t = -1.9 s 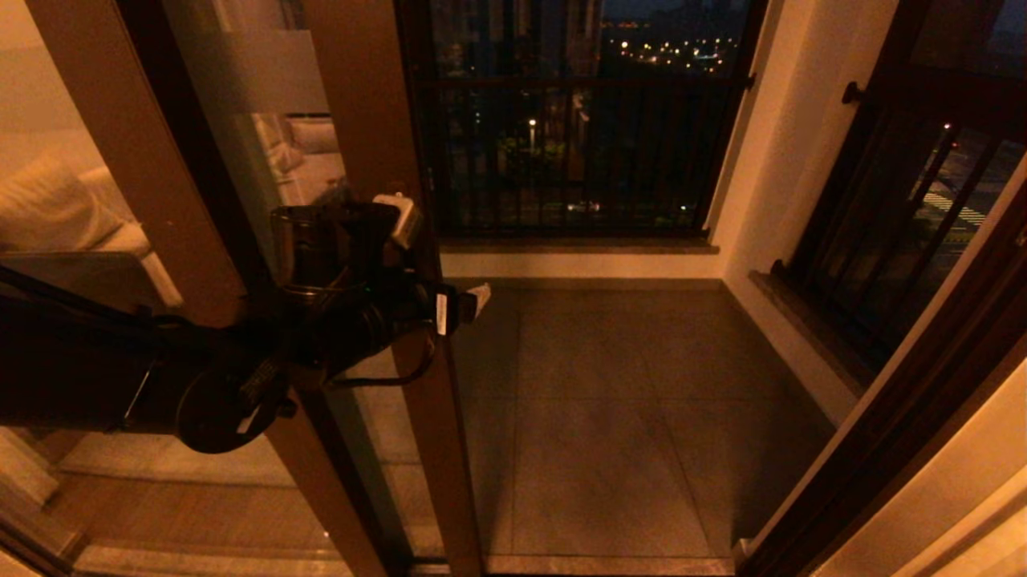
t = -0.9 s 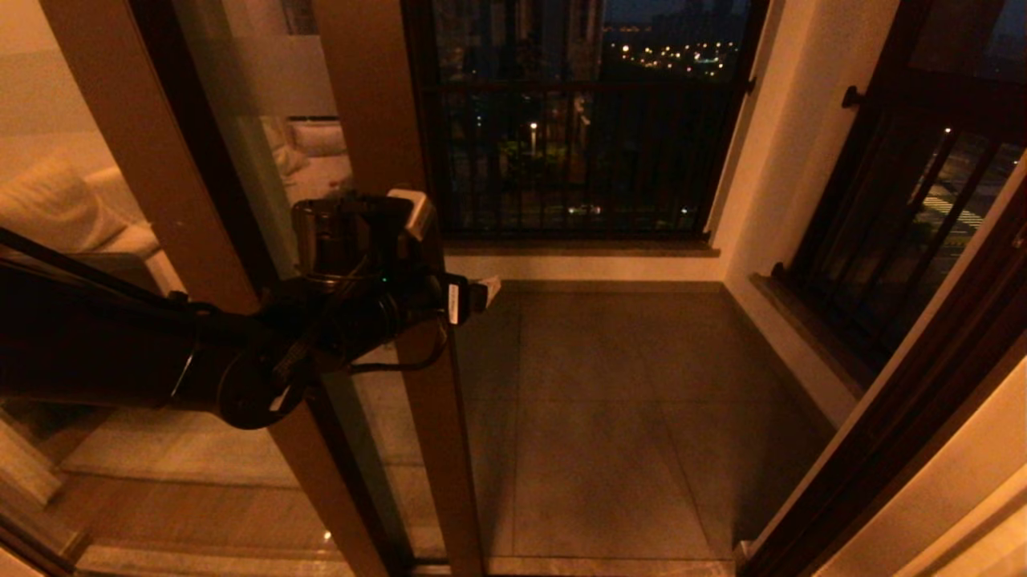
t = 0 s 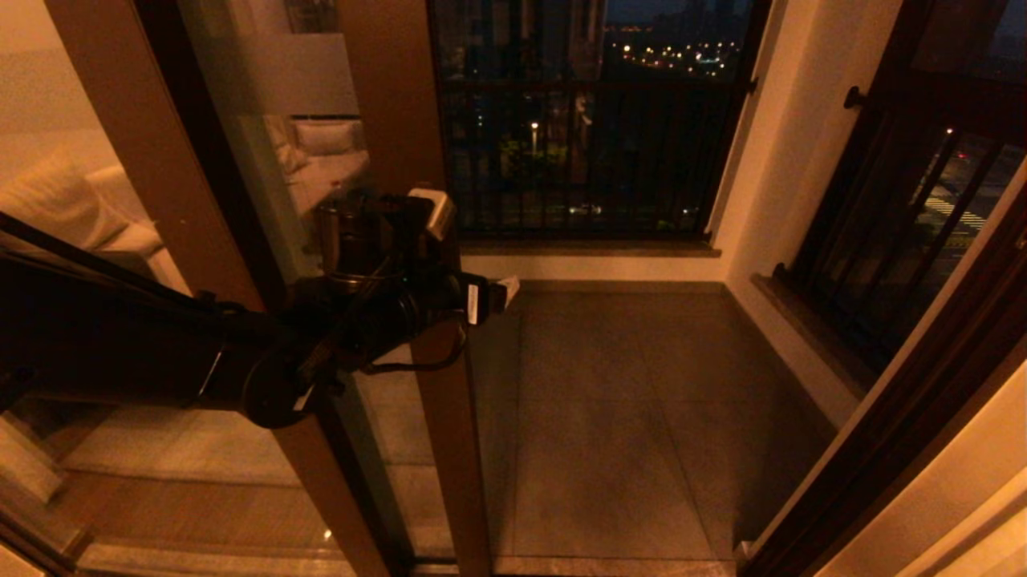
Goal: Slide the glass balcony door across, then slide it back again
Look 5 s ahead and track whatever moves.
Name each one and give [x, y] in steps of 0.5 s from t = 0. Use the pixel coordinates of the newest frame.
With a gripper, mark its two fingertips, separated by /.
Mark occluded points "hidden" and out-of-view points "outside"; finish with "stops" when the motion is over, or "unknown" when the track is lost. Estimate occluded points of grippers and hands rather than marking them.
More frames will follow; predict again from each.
sliding glass door with brown frame: [233, 297] [251, 295] [261, 295] [266, 295] [278, 293] [293, 293] [308, 292] [320, 292] stops
left gripper: [518, 279]/[512, 285] [552, 287]/[545, 294] [571, 290]/[564, 296] [579, 286]/[573, 292] [602, 290]/[596, 296] [627, 289]/[621, 296] [654, 295]/[647, 302] [668, 302]/[662, 308] [615, 264]/[607, 271] outside outside

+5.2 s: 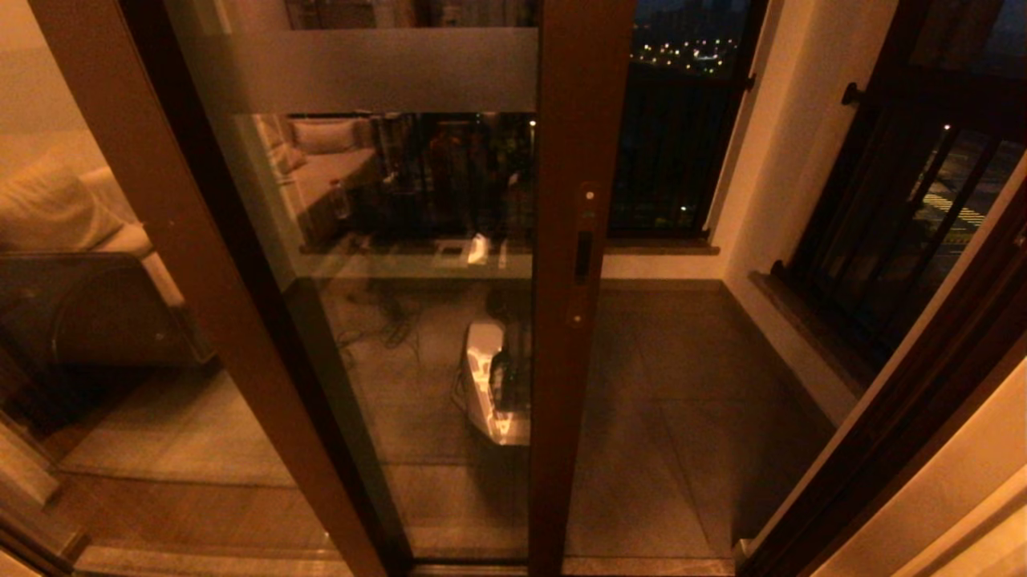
right gripper: outside outside outside outside outside [713, 297]/[716, 290] [648, 278]/[651, 272] [597, 265]/[601, 260] [584, 260]/[587, 255] stops

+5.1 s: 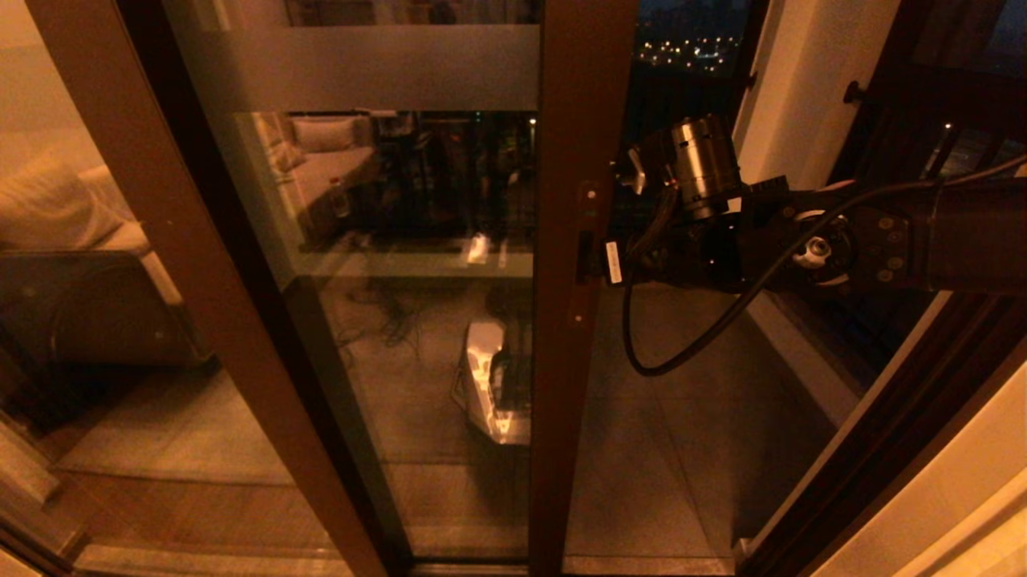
sliding glass door with brown frame: [321, 292] [323, 292] [325, 292] [327, 292] [336, 291] [349, 290] [361, 288] [374, 288] [393, 287] [407, 287] [413, 285]
right gripper: [584, 260]/[587, 255] [586, 262]/[589, 257] [588, 262]/[591, 258] [592, 261]/[595, 256] [606, 261]/[609, 256] [629, 263]/[632, 258] [647, 264]/[650, 260] [665, 261]/[668, 257] [695, 263]/[698, 258] [714, 268]/[718, 263] [723, 274]/[727, 269]

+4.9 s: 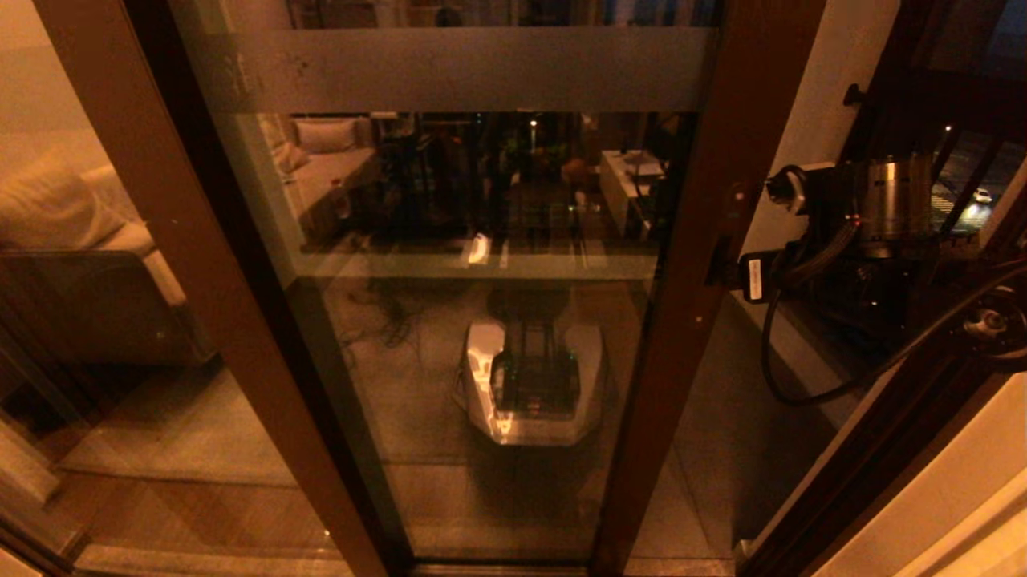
right gripper: [722, 274]/[725, 269] [727, 273]/[730, 268] [734, 267]/[737, 262] [731, 270]/[734, 265] [722, 277]/[725, 272] [720, 276]/[723, 272] [721, 275]/[725, 270] [723, 276]/[726, 271] [725, 276]/[728, 271] [729, 276]/[732, 271] [746, 276]/[749, 271]

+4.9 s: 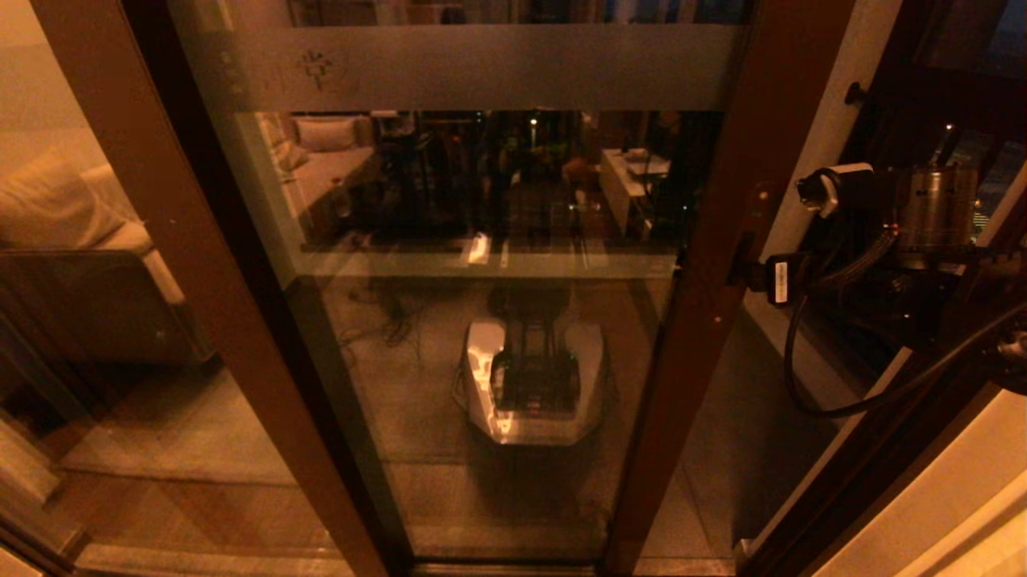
sliding glass door with brown frame: [428, 284] [447, 284] [452, 282] [454, 282] [457, 282] [473, 281] [493, 280] [502, 280] stops
right gripper: [743, 276]/[746, 271] [766, 277]/[769, 272] [775, 272]/[778, 268] [777, 273]/[780, 269] [780, 274]/[783, 270] [800, 275]/[803, 270] [822, 275]/[826, 270] [836, 280]/[839, 275] [839, 283]/[842, 278] [845, 285]/[849, 280] [854, 289]/[857, 284]

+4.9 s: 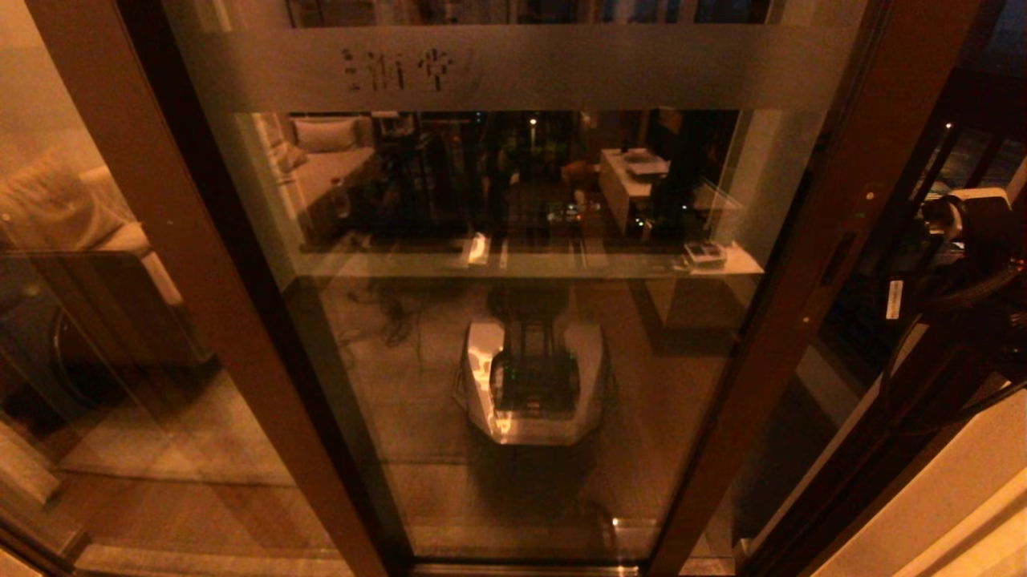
sliding glass door with brown frame: [502, 280] [502, 280] [502, 280] [502, 280] [502, 280] [502, 280] [502, 280] [504, 280] [507, 282] [524, 282] [548, 282]
right gripper: [855, 288]/[858, 284] [850, 290]/[853, 285] [845, 293]/[848, 288] [837, 292]/[841, 287] [821, 271]/[824, 266] [828, 277]/[831, 272] [826, 268]/[830, 263] [826, 269]/[830, 264] [826, 269]/[830, 264] [841, 268]/[844, 263] [865, 266]/[868, 261]

